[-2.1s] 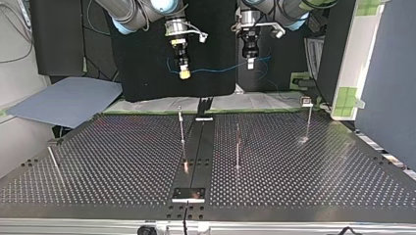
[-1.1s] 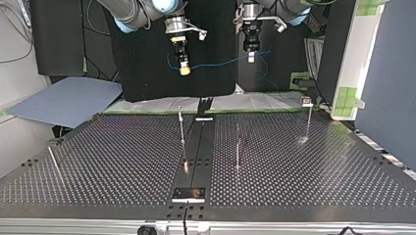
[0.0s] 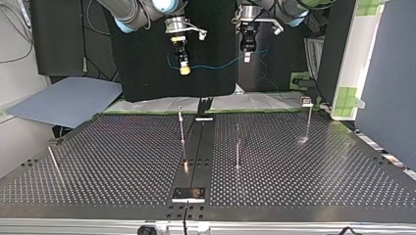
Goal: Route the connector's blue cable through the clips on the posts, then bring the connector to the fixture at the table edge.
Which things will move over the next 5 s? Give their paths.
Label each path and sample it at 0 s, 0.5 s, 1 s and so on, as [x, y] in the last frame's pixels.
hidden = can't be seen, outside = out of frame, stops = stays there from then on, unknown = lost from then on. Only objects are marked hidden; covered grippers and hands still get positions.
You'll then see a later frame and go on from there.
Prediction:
thin blue cable with connector: [224, 66] [224, 78] [224, 90] [224, 103] [223, 108] [222, 114] [220, 120] [218, 121] [218, 124] [215, 124] [214, 125]
robot's left gripper: [247, 61] [250, 65] [257, 72] [261, 92] [262, 107] [263, 116] [261, 127] [263, 128] [263, 134] [259, 144] [263, 149]
robot's right gripper: [186, 70] [184, 77] [181, 89] [179, 102] [176, 104] [176, 112] [172, 120] [167, 122] [164, 123] [162, 124] [159, 129]

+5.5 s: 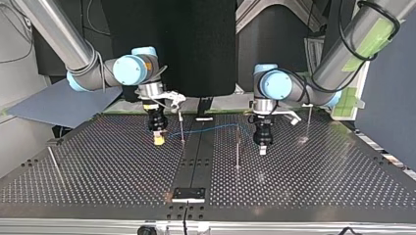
thin blue cable with connector: [214, 129] [213, 137] [213, 138] [213, 139] [213, 139] [213, 139] [212, 141] [209, 143] stops
robot's left gripper: [263, 154] [265, 160] [267, 161] [266, 163] [267, 163] [270, 159] [267, 146] [261, 131] [258, 114] [249, 115] [247, 114]
robot's right gripper: [162, 138] [153, 145] [152, 147] [155, 151] [154, 154] [157, 152] stops

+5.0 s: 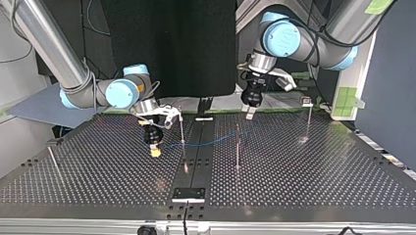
robot's left gripper: [247, 114] [247, 114] [248, 113] [235, 116] [217, 116] [197, 115] [197, 129] [210, 129] [216, 133] [224, 142] [218, 139]

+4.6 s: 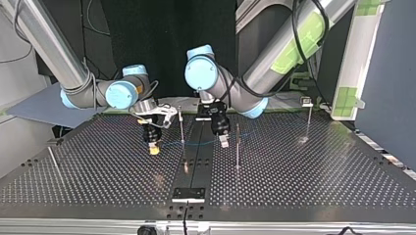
thin blue cable with connector: [206, 142] [206, 142] [206, 143] [206, 143] [206, 143] [206, 143] [206, 142] [206, 133] [209, 126] [212, 119] [215, 112]
robot's left gripper: [225, 142] [218, 140] [223, 144] [222, 144] [223, 142] [222, 141] [221, 141] [214, 133] [212, 123] [214, 111] [214, 111]
robot's right gripper: [157, 147] [157, 148] [157, 147] [158, 147] [158, 147] [158, 147] [157, 147] [159, 135] [160, 130] [164, 124] [168, 110]

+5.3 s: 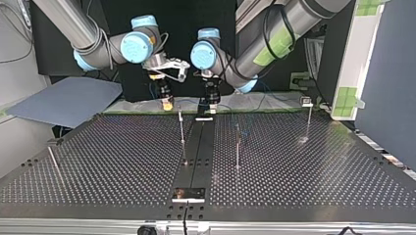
thin blue cable with connector: [216, 110] [213, 104] [210, 103] [208, 103] [205, 105] [203, 110] [202, 114] [202, 112] [203, 115] [201, 119] [199, 124]
robot's left gripper: [214, 110] [213, 105] [210, 103] [208, 105] [205, 106] [203, 111] [202, 114] [203, 112] [205, 115] [206, 124] [209, 128]
robot's right gripper: [169, 103] [160, 95] [154, 92] [149, 97] [143, 100] [140, 105] [137, 106] [138, 105] [138, 105] [137, 109] [134, 113]

